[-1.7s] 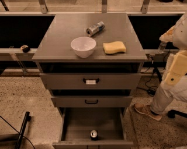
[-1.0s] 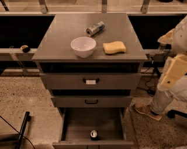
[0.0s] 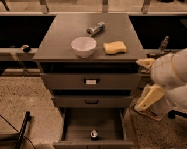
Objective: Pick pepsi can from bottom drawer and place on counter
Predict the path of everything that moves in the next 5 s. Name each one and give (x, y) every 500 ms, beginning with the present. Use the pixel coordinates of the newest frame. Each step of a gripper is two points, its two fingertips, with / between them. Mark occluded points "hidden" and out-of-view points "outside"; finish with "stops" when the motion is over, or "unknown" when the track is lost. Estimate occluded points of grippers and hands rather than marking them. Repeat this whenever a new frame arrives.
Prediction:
robot gripper: (136, 62)/(136, 109) (126, 72)/(125, 118) (115, 82)/(115, 126) (105, 93)/(105, 135) (101, 99)/(103, 138) (100, 100)/(102, 138) (93, 105)/(96, 139) (86, 110)/(90, 141) (86, 112)/(90, 141) (89, 113)/(92, 142) (96, 114)/(96, 142)

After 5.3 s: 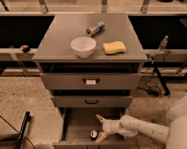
blue pepsi can: (94, 135) (94, 135) (94, 135) (94, 135) (94, 135) (94, 135) (94, 134) (94, 133) (93, 133) (94, 132) (94, 131)
robot gripper: (96, 115)/(95, 142) (96, 116)/(95, 143) (96, 118)/(94, 142) (94, 121)/(93, 139) (94, 122)/(93, 139) (93, 123)/(93, 139) (93, 125)/(93, 138) (94, 126)/(93, 137) (93, 127)/(92, 138) (94, 126)/(93, 137) (94, 125)/(93, 136)

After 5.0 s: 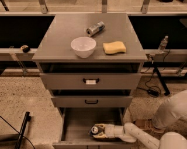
blue pepsi can: (94, 131) (94, 128) (94, 122) (94, 117) (94, 111) (92, 109) (89, 109) (75, 112) (68, 108) (64, 100) (59, 90)
robot gripper: (94, 125)/(93, 136) (95, 122)/(93, 133) (95, 116)/(94, 129) (94, 110)/(94, 124) (94, 104)/(95, 118) (92, 103)/(92, 117) (88, 103)/(90, 117) (74, 105)/(79, 120) (66, 100)/(72, 115) (62, 92)/(68, 107) (58, 82)/(63, 98)

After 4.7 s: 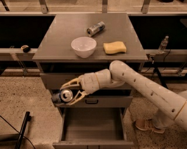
blue pepsi can: (62, 97) (58, 87) (54, 77) (49, 70) (46, 70) (46, 69) (47, 63) (51, 53) (58, 43) (56, 42) (54, 40)
robot gripper: (60, 89)/(66, 104) (56, 78)/(62, 95) (53, 67)/(57, 86) (48, 60)/(53, 79) (45, 59)/(50, 78) (44, 59)/(49, 78) (46, 52)/(51, 72) (51, 41)/(55, 62) (59, 30)/(60, 51) (56, 29)/(58, 47) (53, 28)/(56, 43)

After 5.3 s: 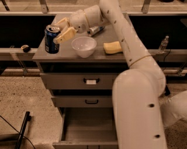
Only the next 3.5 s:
blue pepsi can: (52, 39) (54, 39) (59, 40) (60, 42) (59, 41) stops
robot gripper: (51, 27)/(54, 41) (53, 27)/(55, 40) (58, 29)/(59, 41) (59, 31)/(59, 43) (59, 30)/(59, 42) (62, 23)/(62, 41) (64, 16)/(65, 40) (70, 6)/(70, 34)

